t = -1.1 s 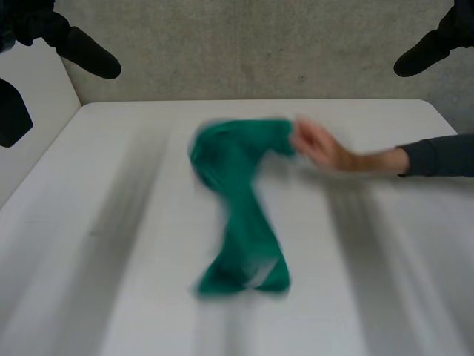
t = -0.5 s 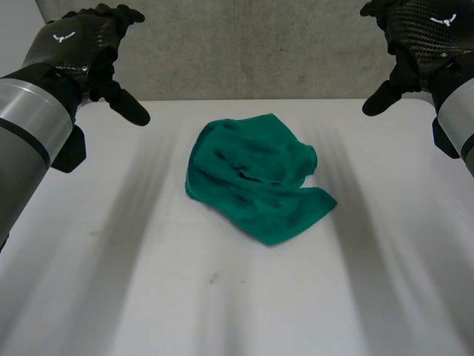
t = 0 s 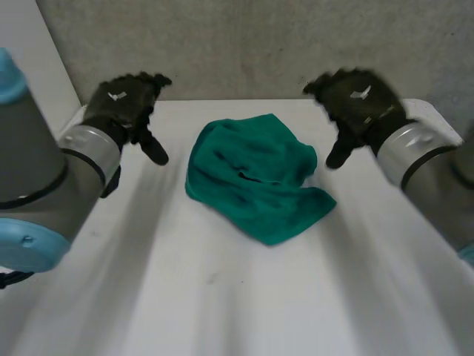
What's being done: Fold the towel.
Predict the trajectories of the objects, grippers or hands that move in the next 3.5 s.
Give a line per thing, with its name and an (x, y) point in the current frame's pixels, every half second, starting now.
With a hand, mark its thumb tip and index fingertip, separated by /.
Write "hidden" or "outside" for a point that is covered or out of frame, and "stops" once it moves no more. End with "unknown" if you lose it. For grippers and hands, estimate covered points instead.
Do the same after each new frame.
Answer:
green towel: (256, 178) (267, 155) (278, 132) (282, 132) (275, 164) (253, 225) (244, 226) (244, 225)
left robot hand: (164, 161)/(170, 82) (171, 170)/(179, 96) (178, 178)/(188, 110) (181, 174)/(191, 120) (178, 153)/(182, 125) (202, 237)/(205, 189) (156, 255)/(162, 185) (144, 280)/(151, 210)
right robot hand: (330, 165)/(305, 91) (313, 123)/(291, 69) (296, 81)/(277, 47) (306, 77)/(290, 56) (358, 127)/(346, 112) (354, 199)/(338, 173) (344, 231)/(316, 182) (320, 264)/(290, 230)

